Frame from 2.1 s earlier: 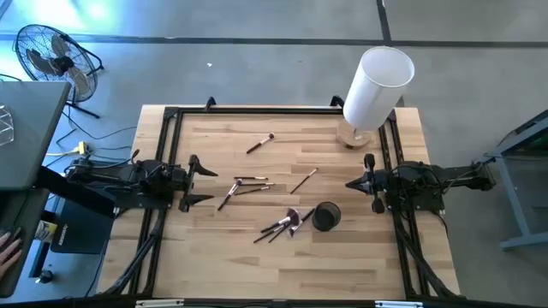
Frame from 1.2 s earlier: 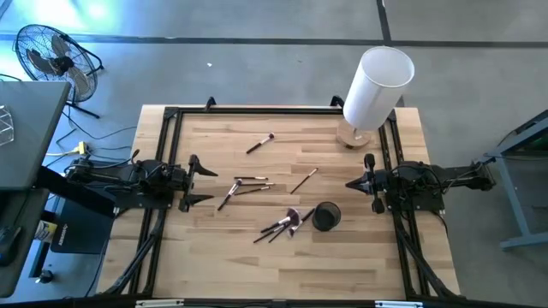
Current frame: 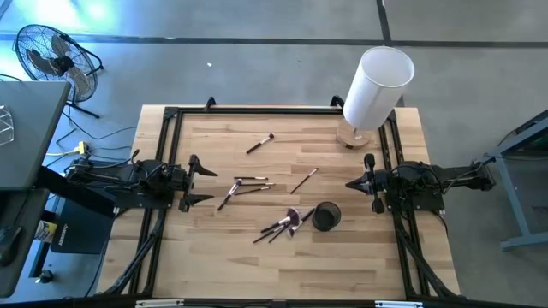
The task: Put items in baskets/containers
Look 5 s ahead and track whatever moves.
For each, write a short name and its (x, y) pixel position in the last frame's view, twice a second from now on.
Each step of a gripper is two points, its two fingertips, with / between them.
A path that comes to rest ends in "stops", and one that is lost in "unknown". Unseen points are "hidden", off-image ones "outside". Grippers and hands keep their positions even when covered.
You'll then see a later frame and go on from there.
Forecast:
robot's left gripper: (219, 178)/(215, 199) (219, 175)/(215, 194) (217, 154)/(221, 170) (209, 162)/(222, 174) (210, 174)/(225, 182) (226, 181)/(239, 191) (230, 177)/(243, 185) (235, 175)/(248, 185) (236, 177)/(248, 187) (237, 179)/(246, 187) (237, 183)/(244, 188)

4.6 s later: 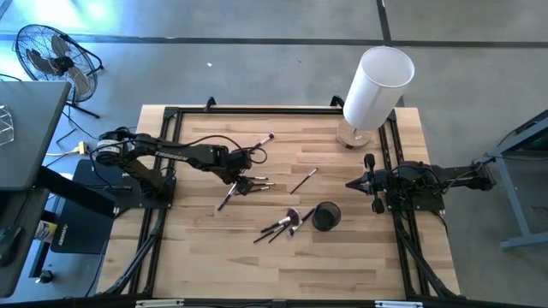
thick black and silver makeup brush: (230, 195) (229, 195) (229, 195) (229, 195) (229, 195) (227, 196) (235, 195) (291, 189) (314, 199) (327, 210) (325, 217)
slim dark-tipped makeup brush: (251, 178) (252, 177) (254, 174) (257, 167) (261, 161) (262, 158) (262, 158) hidden hidden (262, 158) (262, 158)
robot's left gripper: (237, 179)/(246, 186) (237, 183)/(244, 188) (242, 178)/(249, 183) (240, 181)/(246, 187) (237, 183)/(243, 190) (239, 184)/(240, 186) (243, 181)/(243, 181) (312, 182)/(312, 182) (336, 196)/(336, 196) (333, 195)/(333, 197) (336, 197)/(337, 202)

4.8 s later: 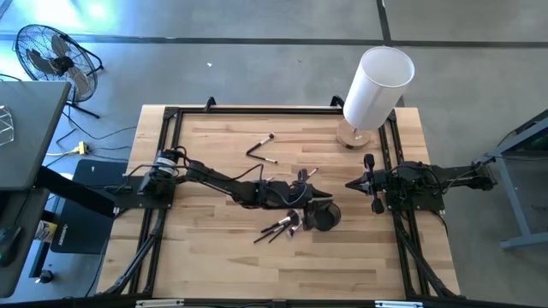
robot's left gripper: (333, 197)/(334, 201) (324, 197)/(325, 199) (278, 208)/(278, 208) (255, 205)/(255, 205) (255, 205)/(255, 205) (251, 205)/(251, 205) (238, 191)/(238, 191) (223, 184)/(223, 184) (210, 179)/(210, 179) (205, 174)/(205, 174) (203, 174)/(203, 174)
robot's right gripper: (346, 186)/(346, 186) (346, 186)/(346, 186) (345, 181)/(345, 181) (346, 188)/(346, 188) (348, 190)/(348, 189) (338, 189)/(338, 189) (294, 172)/(294, 172) (317, 163)/(317, 163) (315, 168)/(316, 168) stops

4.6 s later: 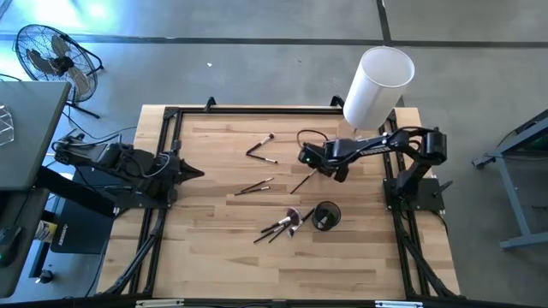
slim pale-tipped makeup brush: (304, 181) (306, 182) (309, 184) (310, 185) (310, 185) (309, 184) (307, 181) (309, 175) (324, 196) (326, 207) (322, 210)
robot's left gripper: (204, 174)/(204, 174) (203, 174)/(203, 174) (203, 173)/(203, 173) (203, 172)/(203, 172) (203, 171)/(203, 171) (203, 171)/(203, 171) (203, 171)/(203, 171) (204, 170)/(204, 170) (224, 175)/(224, 175) (240, 182)/(240, 182) (243, 182)/(243, 182)
robot's right gripper: (313, 166)/(319, 169) (316, 168)/(319, 169) (316, 170)/(317, 170) (310, 162)/(310, 162) (309, 164)/(312, 165) (312, 168)/(315, 169) (310, 168)/(310, 168) (309, 154)/(309, 154) (327, 185)/(327, 185) (329, 196)/(329, 196) (327, 196)/(329, 194)

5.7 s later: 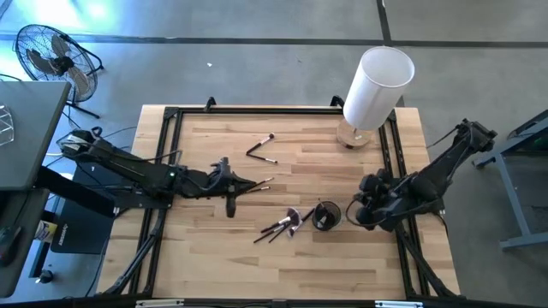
robot's left gripper: (258, 183)/(258, 183) (268, 142)/(268, 142) (270, 122)/(274, 127) (271, 128)/(275, 133) (267, 134)/(270, 137) (260, 141)/(262, 143) (250, 142)/(252, 144) (253, 143)/(255, 146) (253, 144)/(254, 148) (247, 153)/(248, 156) (247, 156)/(247, 156)
robot's right gripper: (354, 197)/(354, 197) (365, 183)/(365, 183) (364, 173)/(364, 173) (365, 165)/(365, 165) (364, 162)/(364, 162) (360, 161)/(360, 161) (360, 160)/(360, 160) (359, 160)/(359, 160) (359, 161)/(359, 161) stops

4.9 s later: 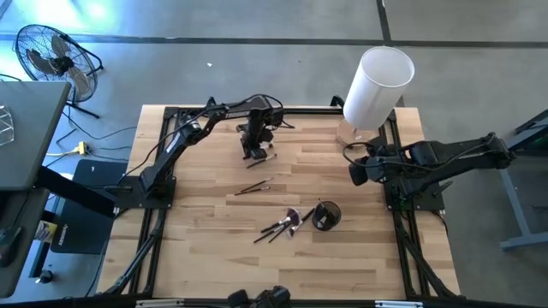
slim dark-tipped makeup brush: (261, 162) (258, 166) (257, 167) (257, 167) (257, 167) (257, 167) (260, 168) (276, 171) (278, 175) (270, 175) (272, 200)
black makeup brush with rounded bristles: (258, 151) (259, 162) (259, 164) (259, 165) (259, 165) (259, 165) (259, 165) (260, 164) (260, 169) (252, 174) (248, 186)
robot's left gripper: (247, 156)/(247, 157) (247, 166)/(247, 166) (266, 166)/(266, 166) (277, 154)/(279, 159) (272, 148)/(275, 156) (271, 151)/(275, 159) (269, 155)/(272, 162) (274, 165)/(274, 166) (282, 159)/(282, 159) (272, 164)/(273, 165) (261, 173)/(264, 175)

